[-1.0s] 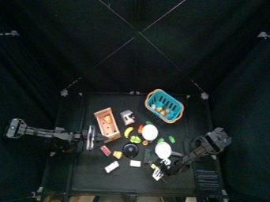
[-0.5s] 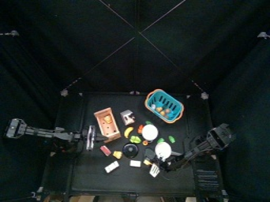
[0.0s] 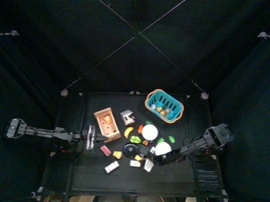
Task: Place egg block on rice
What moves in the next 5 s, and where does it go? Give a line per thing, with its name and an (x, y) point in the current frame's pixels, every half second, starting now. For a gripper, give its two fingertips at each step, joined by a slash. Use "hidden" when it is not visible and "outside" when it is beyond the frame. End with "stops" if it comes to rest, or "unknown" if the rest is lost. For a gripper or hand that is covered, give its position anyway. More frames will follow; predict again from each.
yellow egg block: (140, 158) (138, 162) (138, 163) (135, 164) stops
robot's right gripper: (138, 163)/(140, 157) (135, 164)/(136, 158) (134, 166)/(135, 159) (134, 166)/(134, 160) stops

